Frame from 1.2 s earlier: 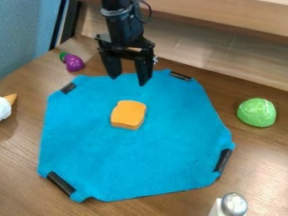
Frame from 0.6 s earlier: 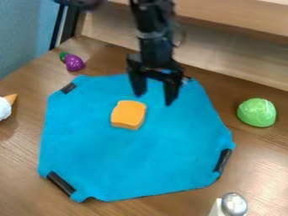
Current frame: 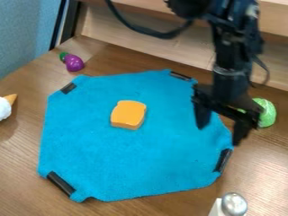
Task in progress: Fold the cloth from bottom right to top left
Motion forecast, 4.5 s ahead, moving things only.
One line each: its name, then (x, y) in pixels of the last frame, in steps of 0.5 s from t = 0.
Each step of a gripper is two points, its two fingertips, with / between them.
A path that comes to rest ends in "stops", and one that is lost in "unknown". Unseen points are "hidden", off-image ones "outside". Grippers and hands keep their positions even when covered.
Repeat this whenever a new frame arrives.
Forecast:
blue cloth with black tabs: (132, 135) (132, 135) (132, 135) (133, 135) (129, 133) (119, 128) (108, 124) (102, 120) (96, 120) (92, 120)
black robot gripper: (201, 129)/(236, 145) (212, 150)/(248, 170) (217, 158)/(239, 172) (218, 161)/(230, 168) (216, 151)/(223, 154) (185, 116)/(191, 118) (137, 76)/(142, 77) (94, 83)/(100, 83) (87, 87)/(93, 87) (81, 91)/(88, 90)

